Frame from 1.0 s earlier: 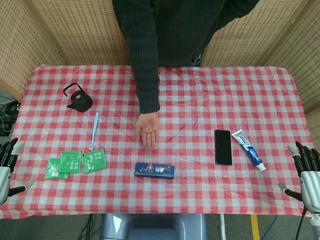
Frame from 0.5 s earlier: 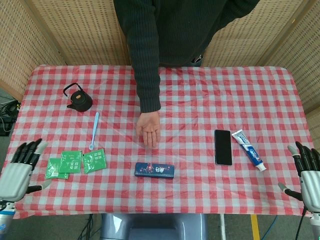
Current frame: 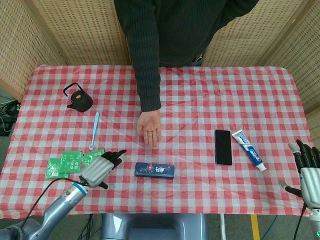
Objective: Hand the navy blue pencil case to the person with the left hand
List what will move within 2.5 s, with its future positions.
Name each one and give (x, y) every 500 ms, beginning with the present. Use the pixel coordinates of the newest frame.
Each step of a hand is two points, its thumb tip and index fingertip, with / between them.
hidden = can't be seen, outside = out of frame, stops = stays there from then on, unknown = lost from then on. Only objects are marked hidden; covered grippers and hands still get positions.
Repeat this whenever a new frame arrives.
navy blue pencil case: (154, 170) (154, 170) (154, 170) (155, 166) (148, 141) (147, 135)
left robot hand: (110, 188)/(125, 157) (138, 181)/(153, 154) (146, 179)/(154, 159) (143, 176)/(153, 155) (138, 151)/(144, 131) (138, 145)/(145, 122)

